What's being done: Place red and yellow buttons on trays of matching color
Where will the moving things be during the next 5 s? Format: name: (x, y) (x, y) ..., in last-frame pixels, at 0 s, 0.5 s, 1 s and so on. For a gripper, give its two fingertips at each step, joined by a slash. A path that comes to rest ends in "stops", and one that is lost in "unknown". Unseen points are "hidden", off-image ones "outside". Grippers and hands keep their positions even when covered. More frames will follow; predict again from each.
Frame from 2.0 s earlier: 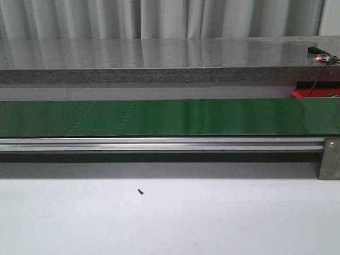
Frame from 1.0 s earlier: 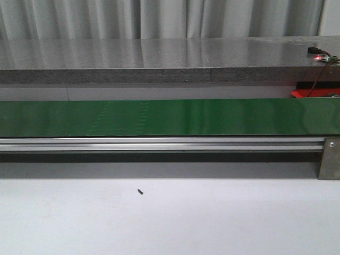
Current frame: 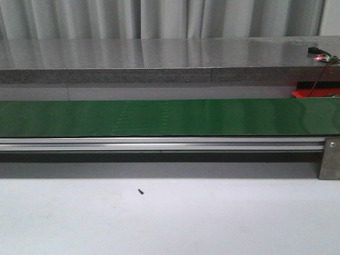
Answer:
yellow push button: hidden hidden hidden hidden hidden hidden (2, 108) (4, 105) (11, 104) (20, 103) (31, 103)

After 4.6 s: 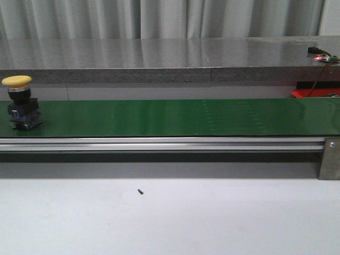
yellow push button: (22, 103) (33, 103) (43, 103) (54, 103) (65, 103) (75, 103) (86, 102) (98, 102) (110, 102) (122, 102) (133, 102)
yellow push button with yellow tab: hidden hidden hidden hidden hidden hidden hidden hidden (1, 108) (4, 104) (10, 102)
robot's right gripper: outside outside outside outside outside outside outside outside (264, 29)/(304, 27) (170, 50)/(204, 48) (120, 81)/(151, 77)

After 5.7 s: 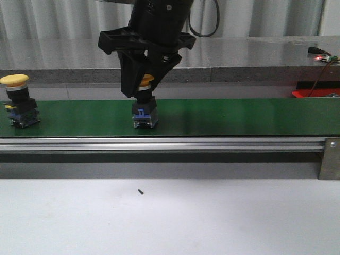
yellow push button: (144, 101) (183, 64) hidden hidden hidden hidden hidden hidden hidden hidden hidden
yellow push button with yellow tab: (20, 101) (30, 101) (39, 101) (48, 101) (57, 101) (67, 101) (78, 101) (89, 101) (101, 100) (113, 100) (125, 100)
robot's right gripper: (120, 90)/(138, 88) (158, 51)/(175, 51) (263, 28)/(282, 30) outside outside outside outside outside (313, 41)/outside (250, 24)/(277, 25) (172, 60)/(203, 57)

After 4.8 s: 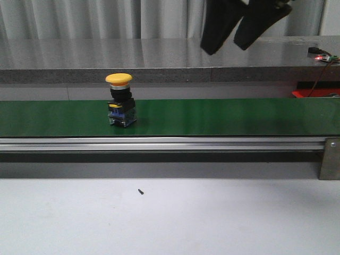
yellow push button with yellow tab: (121, 100) (130, 100) (139, 100) (144, 99) (222, 95) (310, 89) hidden hidden hidden hidden hidden
robot's right gripper: (208, 44)/(234, 43) (140, 76)/(168, 67) (126, 94)/(153, 85) (126, 85)/(142, 80) (173, 54)/(190, 53) (300, 44)/(319, 45) outside outside outside outside outside

